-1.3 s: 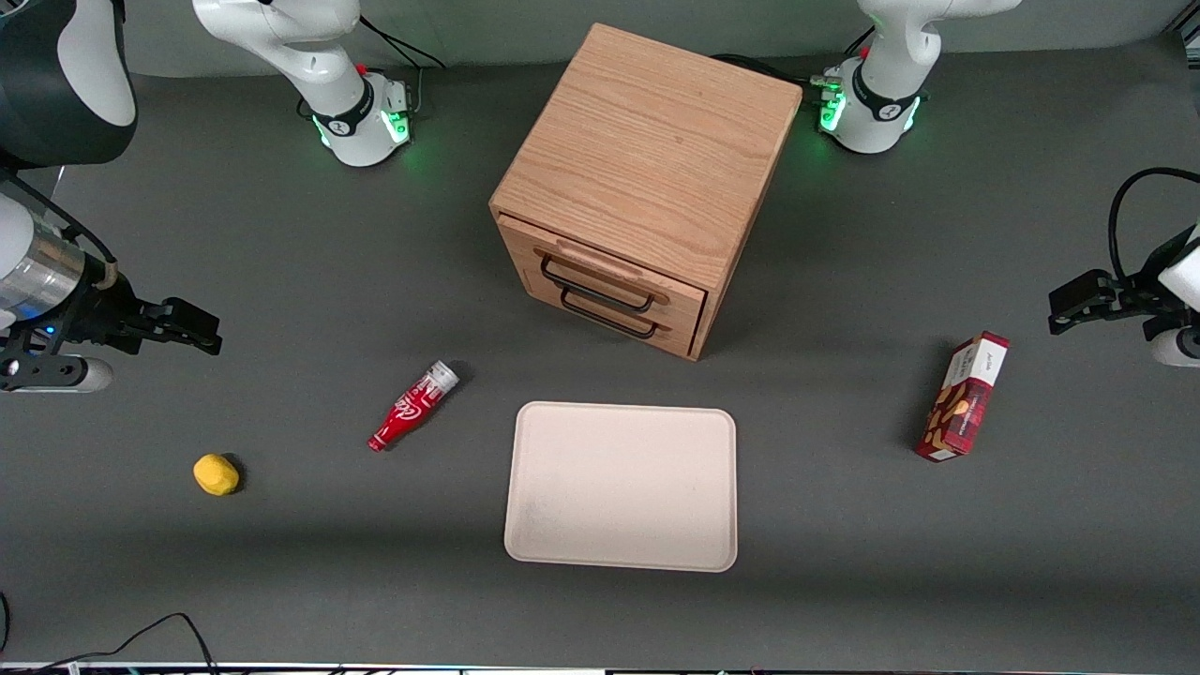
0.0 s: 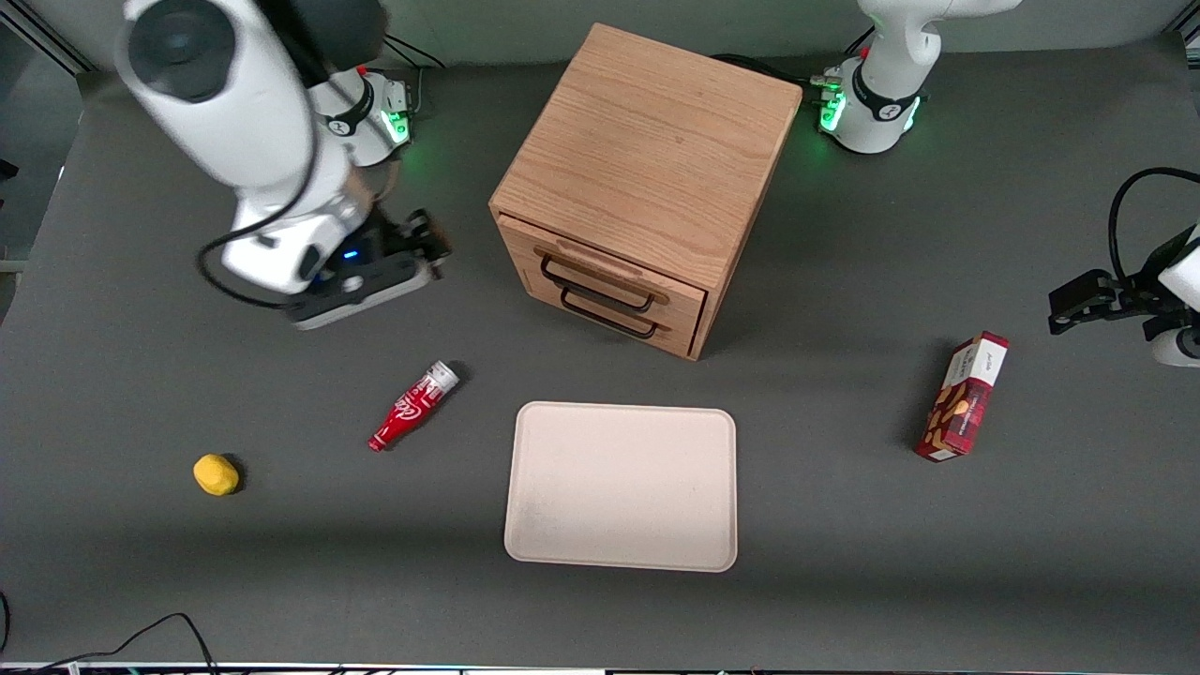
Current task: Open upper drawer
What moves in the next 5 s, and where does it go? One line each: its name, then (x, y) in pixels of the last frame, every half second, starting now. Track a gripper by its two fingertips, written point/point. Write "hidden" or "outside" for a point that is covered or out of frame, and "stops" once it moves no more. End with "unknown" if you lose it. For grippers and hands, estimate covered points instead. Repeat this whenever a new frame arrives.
wooden upper drawer with black handle: (641, 180) (641, 180) (641, 180) (641, 180) (641, 180) (640, 182) (640, 183) (627, 208) (607, 246) (582, 307) (565, 343)
gripper: (366, 301)/(436, 274) (472, 290)/(530, 256) (535, 304)/(584, 259) (543, 324)/(581, 269) (564, 331)/(595, 275) (573, 338)/(600, 283) (575, 346)/(602, 290) (565, 369)/(592, 314) (522, 407)/(553, 352) (468, 465)/(508, 411) (385, 525)/(435, 473)

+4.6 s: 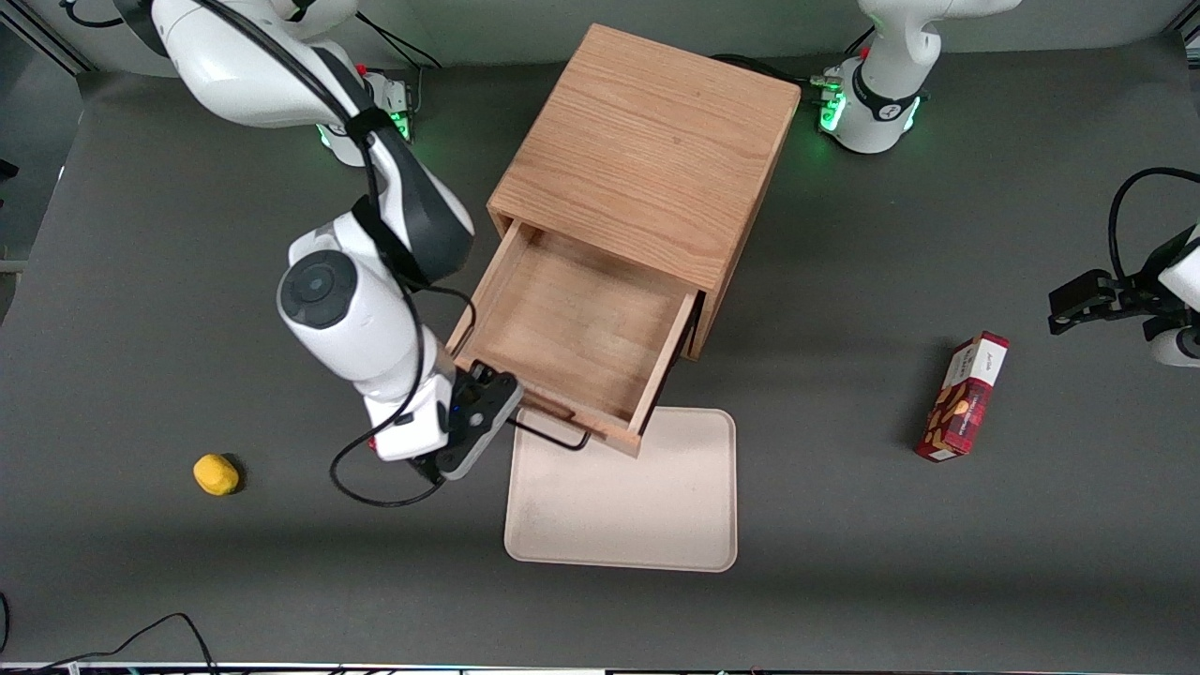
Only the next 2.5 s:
wooden upper drawer with black handle: (579, 313) (564, 345) stops
gripper: (461, 472)/(501, 417) (381, 529)/(432, 477) (334, 561)/(393, 510) (164, 531)/(243, 496) (26, 375)/(111, 360) (41, 297)/(114, 292)

